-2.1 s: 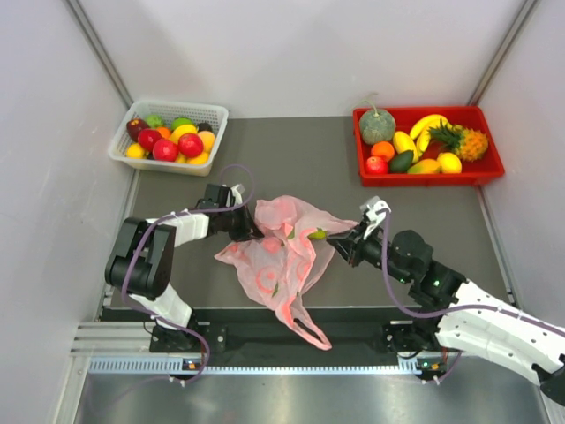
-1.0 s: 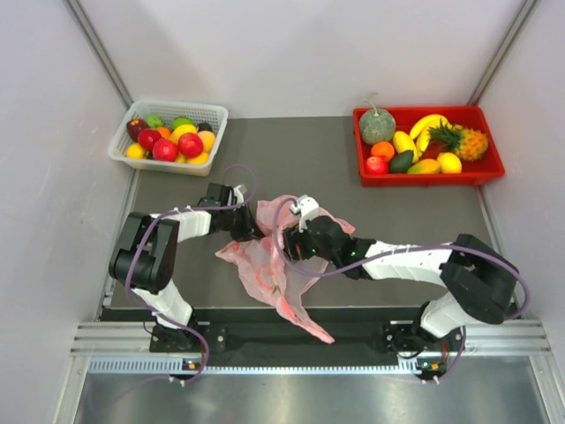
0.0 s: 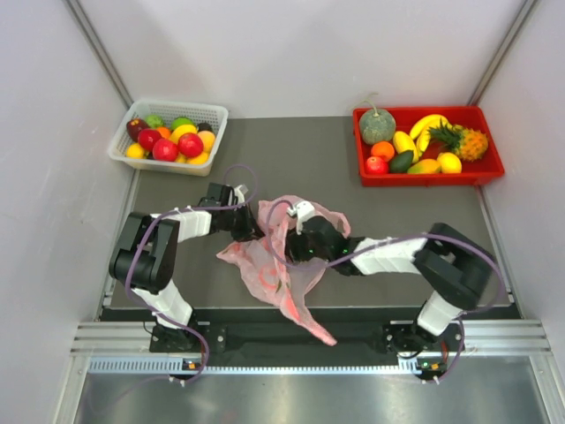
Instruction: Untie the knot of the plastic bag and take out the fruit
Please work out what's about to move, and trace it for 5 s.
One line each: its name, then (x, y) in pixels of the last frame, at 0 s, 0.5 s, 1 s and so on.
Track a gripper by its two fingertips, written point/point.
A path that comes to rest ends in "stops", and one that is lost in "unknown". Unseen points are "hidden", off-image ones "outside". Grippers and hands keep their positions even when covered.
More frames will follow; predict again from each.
pink plastic bag: (283, 255) (283, 254) (285, 254) (287, 254) (290, 254) (295, 254) (297, 256) (295, 257) (293, 257) (291, 255) (293, 251)
red-orange mango: (290, 247) (313, 244) hidden hidden (394, 147) stops
robot's left gripper: (266, 238)/(266, 238) (266, 237)/(266, 237) (266, 237)/(266, 237) (268, 235)/(268, 235) (269, 230)/(269, 230) (276, 223)/(276, 223) (277, 231)/(277, 231) (279, 237)/(279, 237) stops
robot's right gripper: (287, 248)/(299, 240) (324, 258)/(336, 250) (388, 180)/(405, 185) (395, 137)/(414, 146) (392, 143)/(420, 154) (374, 244)/(398, 237) (368, 268)/(374, 265) (351, 276)/(351, 276) (322, 259)/(340, 252) (304, 239)/(331, 228) (295, 227)/(321, 218)

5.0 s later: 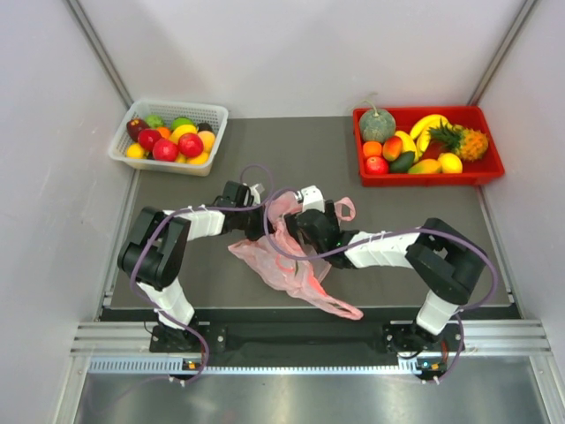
green pear: hidden hidden hidden hidden (336, 255) hidden (415, 131) (406, 125) stops
robot's left gripper: (279, 238)/(279, 238) (280, 238)/(280, 238) (280, 238)/(280, 238) (279, 240)/(279, 240) (280, 238)/(280, 238) (280, 238)/(280, 238) (279, 233)/(279, 233) (279, 233)/(279, 233) (279, 226)/(279, 226) (284, 215)/(284, 215) (286, 227)/(286, 227)
robot's right gripper: (295, 227)/(321, 218) (300, 223)/(326, 215) (307, 222)/(329, 216) (315, 248)/(335, 237) (334, 262)/(346, 243) (390, 158)/(414, 166) (408, 126)/(425, 140) (401, 108)/(419, 126) (402, 134)/(426, 147) (377, 243)/(398, 242) (367, 273)/(375, 270)

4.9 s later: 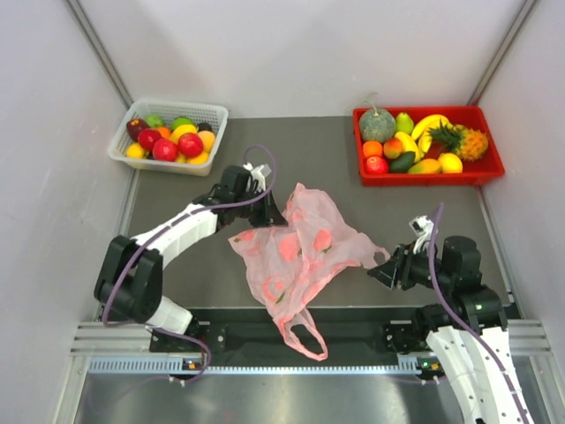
red apple: hidden hidden hidden (309, 268) (307, 268) (320, 270) (358, 188) (399, 160) (427, 148) stops
robot's left gripper: (287, 224)/(287, 224) (288, 236)/(288, 236) (289, 232)/(289, 232) (289, 233)/(289, 233) (288, 234)/(288, 234) (287, 235)/(287, 235) (287, 236)/(287, 236) (286, 234)/(286, 234) (286, 234)/(286, 234) (285, 233)/(285, 233) (283, 238)/(283, 238)
robot's right gripper: (368, 271)/(377, 268) (359, 276)/(369, 272) (322, 281)/(346, 265) (303, 271)/(326, 252) (299, 272)/(317, 257) (314, 280)/(328, 263) (348, 190)/(373, 185) (423, 139)/(441, 152) (409, 139)/(433, 155) (378, 168)/(405, 174) (346, 259)/(346, 259)

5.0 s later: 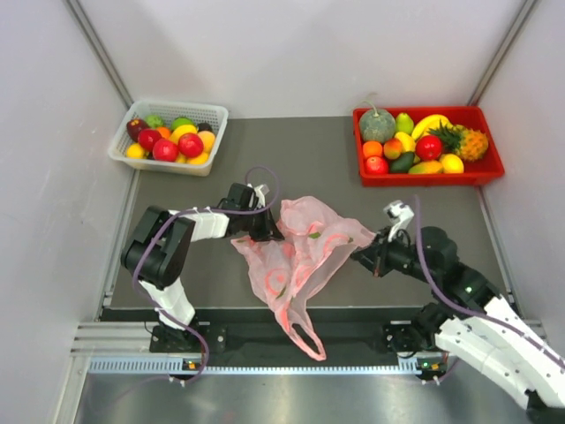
dark purple fruit: hidden hidden hidden hidden hidden (286, 266) (311, 270) (339, 226) hidden hidden hidden
robot's left gripper: (283, 238)/(283, 238) (283, 238)/(283, 238) (284, 238)/(284, 238) (284, 239)/(284, 239) (285, 240)/(285, 240) (285, 240)/(285, 240) (286, 240)/(286, 240) (284, 240)/(284, 240) (282, 230)/(282, 230) (284, 230)/(284, 230) (287, 225)/(287, 225)
robot's right gripper: (350, 255)/(350, 255) (314, 278)/(314, 278) (292, 281)/(292, 281) (259, 275)/(270, 263) (265, 262)/(289, 244) (270, 262)/(289, 249) (306, 275)/(325, 260) (328, 237)/(351, 223) (421, 152)/(443, 166) (460, 134)/(476, 151) (472, 148)/(487, 165)

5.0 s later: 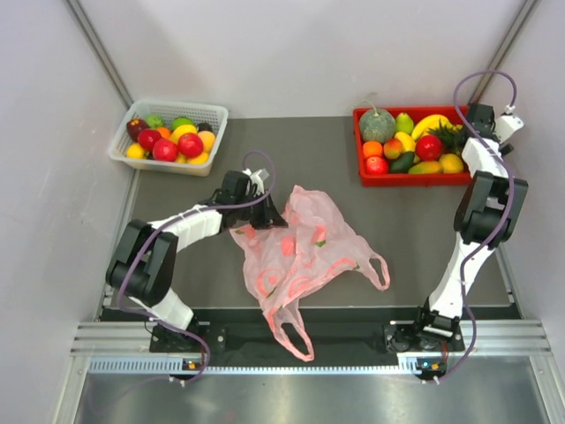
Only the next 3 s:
robot's left gripper: (287, 225)/(287, 225) (287, 224)/(287, 224) (287, 215)/(288, 215) (263, 193)/(285, 190) (239, 217)/(258, 223) (204, 242)/(223, 258) (199, 239)/(219, 254)
robot's right gripper: (472, 148)/(487, 165) (477, 127)/(497, 148) (435, 125)/(464, 146) (379, 217)/(407, 219) (381, 247)/(404, 232) (395, 265)/(418, 246) (426, 273)/(456, 249)

